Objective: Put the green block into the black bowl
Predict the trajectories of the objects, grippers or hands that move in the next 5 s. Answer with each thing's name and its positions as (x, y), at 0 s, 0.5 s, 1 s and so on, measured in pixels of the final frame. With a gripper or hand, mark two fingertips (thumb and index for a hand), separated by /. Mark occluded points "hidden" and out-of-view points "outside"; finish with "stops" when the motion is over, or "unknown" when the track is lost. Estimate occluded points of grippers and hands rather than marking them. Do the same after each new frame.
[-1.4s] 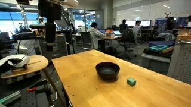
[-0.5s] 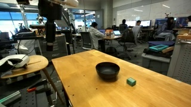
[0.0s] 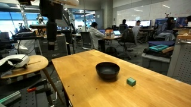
human hand on the left: outside outside outside (7, 17)/(9, 18) (10, 19)/(12, 21) (12, 22)/(15, 23) (13, 28)/(16, 29) (12, 31)/(15, 32) (11, 34)/(14, 35) (11, 37)/(14, 38) (15, 41)/(18, 42)
human hand on the right: outside outside outside outside outside (148, 29)/(148, 30) (149, 29)/(150, 31) (150, 30)/(150, 32) (150, 31)/(151, 33) (151, 32)/(151, 33) (151, 32)/(152, 34)
gripper: (51, 50)/(51, 43) (58, 48)/(57, 43) (64, 50)/(62, 44) (86, 49)/(81, 44) (105, 49)/(97, 44) (116, 50)/(106, 45) (121, 55)/(111, 50) (126, 62)/(116, 56) (129, 68)/(119, 62) (130, 73)/(119, 66) (133, 79)/(122, 71)

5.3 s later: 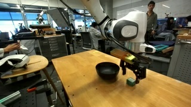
green block: (131, 82) (131, 82) (131, 82) (130, 79) (129, 75) (124, 67) (115, 64) (110, 68) (108, 72) (107, 73) (108, 74)
human hand on the left: (17, 43)/(21, 45) (17, 43)/(20, 44) (16, 44)/(19, 46) (12, 38)/(15, 40) (8, 31)/(11, 32) (5, 26)/(8, 28) (2, 31)/(5, 33) outside outside outside outside
human hand on the right: (152, 33)/(152, 34) outside (157, 35)/(157, 37) (154, 35)/(154, 37) (150, 36)/(151, 38) (149, 37)/(150, 40) (147, 38)/(147, 41) (140, 38)/(141, 41) (131, 37)/(132, 40) (123, 34)/(123, 36) outside
gripper: (137, 84)/(125, 75) (139, 84)/(126, 76) (135, 87)/(126, 81) (134, 87)/(129, 83) (134, 83)/(128, 79) (127, 71)/(122, 67) (117, 65)/(113, 62) (112, 75)/(107, 72) (111, 79)/(106, 75) (111, 78)/(102, 74) (111, 77)/(102, 73)

